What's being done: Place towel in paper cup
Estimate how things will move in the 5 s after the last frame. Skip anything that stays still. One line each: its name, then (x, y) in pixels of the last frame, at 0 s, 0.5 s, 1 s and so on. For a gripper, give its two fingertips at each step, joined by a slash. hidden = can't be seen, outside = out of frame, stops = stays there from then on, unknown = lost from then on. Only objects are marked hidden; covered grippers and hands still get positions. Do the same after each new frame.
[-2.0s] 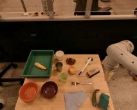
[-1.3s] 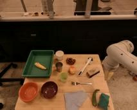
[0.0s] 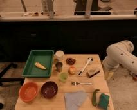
robot's right gripper: (106, 80)/(102, 64) (105, 84)/(100, 67) (101, 88)/(95, 72) (97, 91)/(91, 74) (97, 91)/(91, 74) (92, 97)/(88, 79) (87, 103)/(83, 86) (81, 107)/(77, 90) (79, 109)/(74, 92) outside/(73, 93) (74, 109)/(70, 94)

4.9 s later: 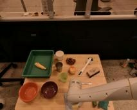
grey-blue towel: (75, 100) (77, 99) (79, 98) (80, 96) (77, 91) (75, 87) (75, 87) (73, 82) (71, 77) (69, 73) (65, 69)
robot's right gripper: outside/(70, 93) (73, 104)/(71, 97) (73, 101)/(73, 100) (78, 97)/(78, 96) (76, 90)/(76, 89) (73, 86)/(72, 85) (73, 87)/(72, 86) (70, 81)/(69, 80) (68, 77)/(68, 76) (66, 74)/(66, 73) (64, 70)/(64, 69)

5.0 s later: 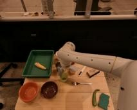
grey-blue towel: (65, 69) (63, 66) (63, 65) (65, 64) (67, 60) (65, 56) (63, 54) (59, 52) (60, 53) stops
robot's right gripper: (64, 70)/(64, 69) (62, 66)/(62, 66) (62, 65)/(61, 65) (63, 64)/(63, 64) (65, 60)/(65, 60) (64, 57)/(64, 56) (62, 53)/(61, 53) (58, 52)/(58, 51) (58, 52)/(58, 52) (59, 54)/(58, 52) (60, 57)/(57, 50)

